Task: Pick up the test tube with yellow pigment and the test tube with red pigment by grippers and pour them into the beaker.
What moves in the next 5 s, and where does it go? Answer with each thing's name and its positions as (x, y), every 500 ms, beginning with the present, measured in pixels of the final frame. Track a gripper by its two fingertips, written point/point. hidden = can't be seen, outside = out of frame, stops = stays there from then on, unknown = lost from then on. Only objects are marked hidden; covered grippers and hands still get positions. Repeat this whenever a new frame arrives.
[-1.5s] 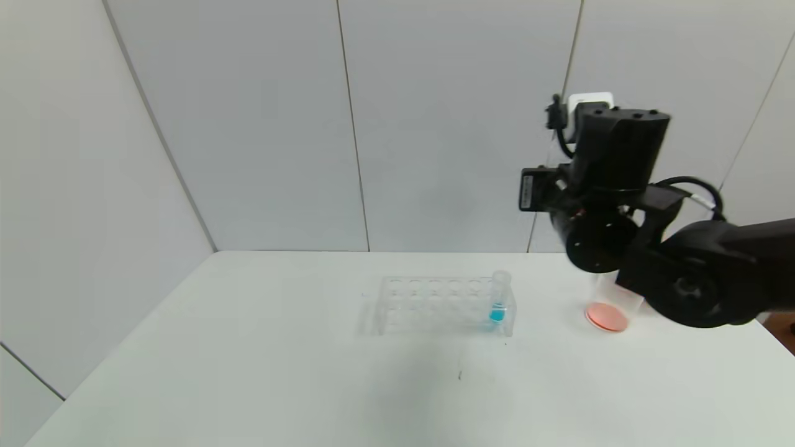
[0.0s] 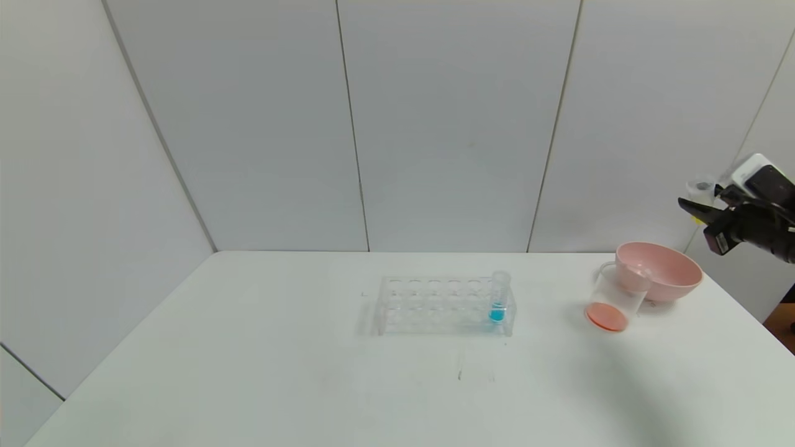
test tube with yellow pigment: (699, 202) (687, 220) (671, 233) (667, 236) (667, 236) (666, 236) (665, 236) (663, 236) stops
robot's right gripper: (686, 203)/(700, 192) (675, 228)/(686, 216) (657, 241)/(666, 228) (654, 245)/(663, 231) (656, 245)/(665, 232) (657, 243)/(665, 229) (657, 242)/(665, 229) (653, 242)/(659, 229) (650, 241)/(655, 227) stops

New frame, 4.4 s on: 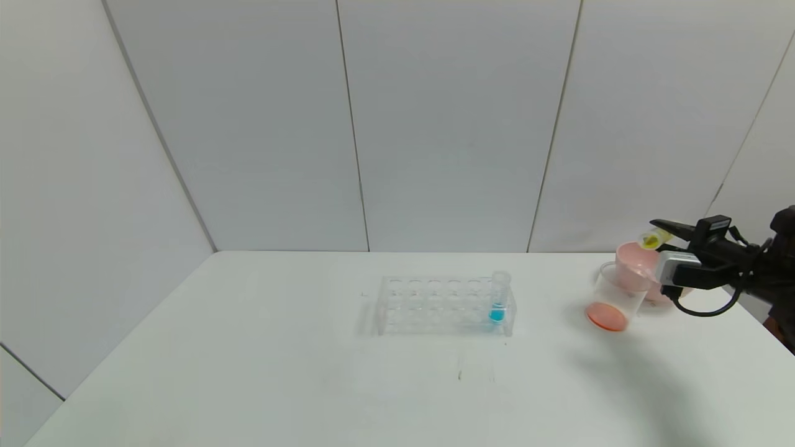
test tube with yellow pigment: (661, 235) (660, 232) (660, 232) (668, 228) (677, 224) (684, 224) (680, 235) (657, 264) stops
robot's right gripper: (651, 240)/(655, 227) (650, 239)/(653, 226) (650, 239)/(653, 226) (653, 239)/(655, 226) (658, 232)/(663, 218) (667, 216)/(682, 209) (673, 230)/(688, 229) (666, 232)/(709, 229) (787, 190)/outside outside outside

